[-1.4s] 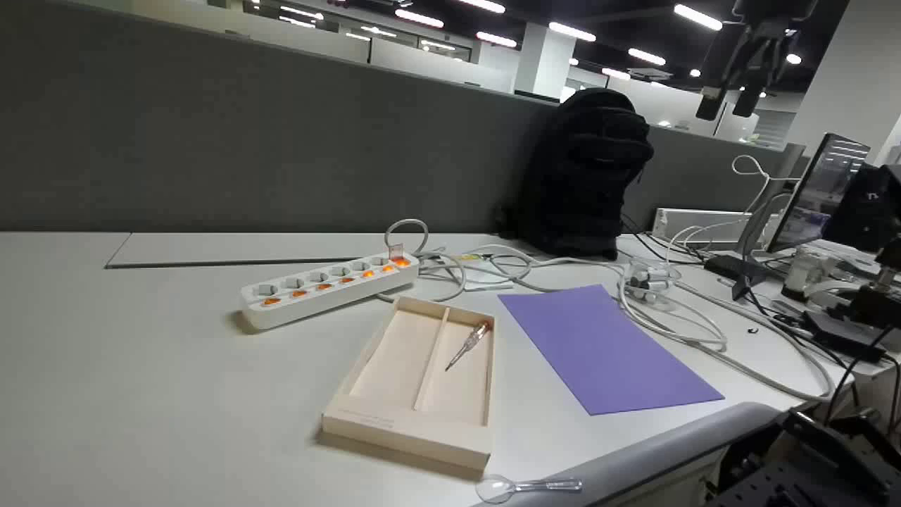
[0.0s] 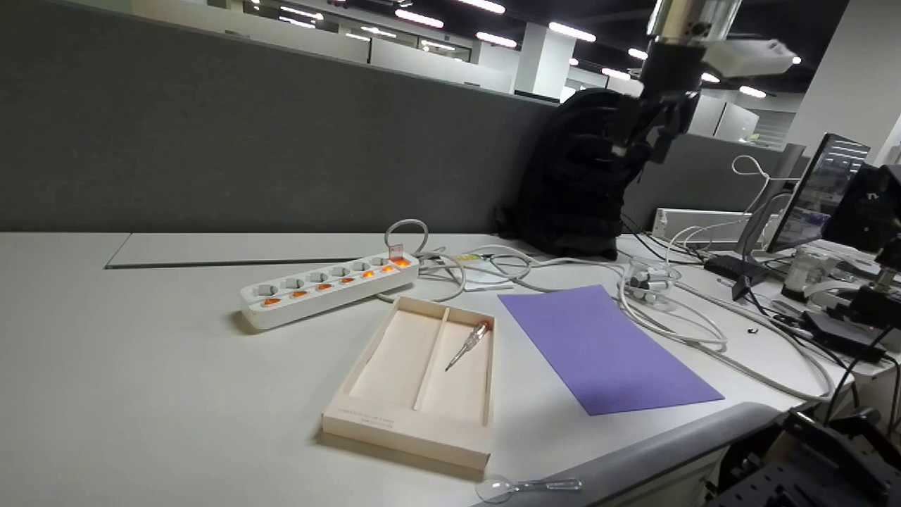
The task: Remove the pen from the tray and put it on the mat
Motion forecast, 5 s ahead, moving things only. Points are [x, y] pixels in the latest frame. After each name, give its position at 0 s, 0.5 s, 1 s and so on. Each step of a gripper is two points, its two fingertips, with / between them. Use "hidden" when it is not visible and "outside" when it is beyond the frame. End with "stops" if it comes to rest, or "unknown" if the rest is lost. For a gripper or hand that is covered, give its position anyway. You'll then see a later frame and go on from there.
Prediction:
black robot gripper: [618, 154]/[656, 161] [570, 198]/[610, 198] [523, 243]/[565, 236] [478, 286]/[521, 273] [473, 312]/[506, 292] [469, 337]/[491, 310] [471, 347]/[481, 317] [474, 356]/[472, 324] [470, 356]/[466, 331] [463, 351]/[461, 337] [460, 340]/[458, 330]

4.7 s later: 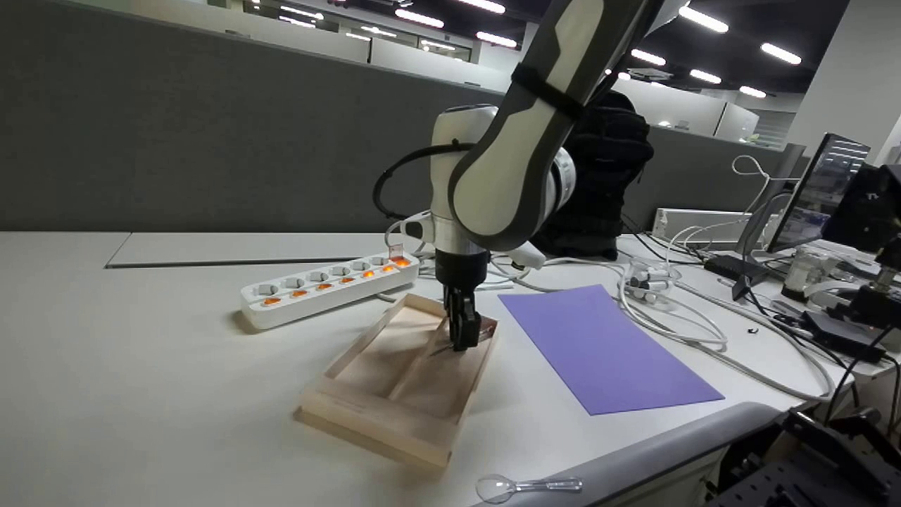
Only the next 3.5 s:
clear tester pen with red cap: [463, 339] [463, 322] [462, 305] [518, 302] [584, 300] [602, 320] [605, 339] [587, 349]
black robot gripper: [460, 349]/[459, 339] [459, 331]/[458, 322] [458, 314]/[456, 305] [512, 309]/[513, 302] [576, 307]/[578, 300] [590, 325]/[593, 317] [590, 341]/[593, 333] [570, 349]/[574, 341]

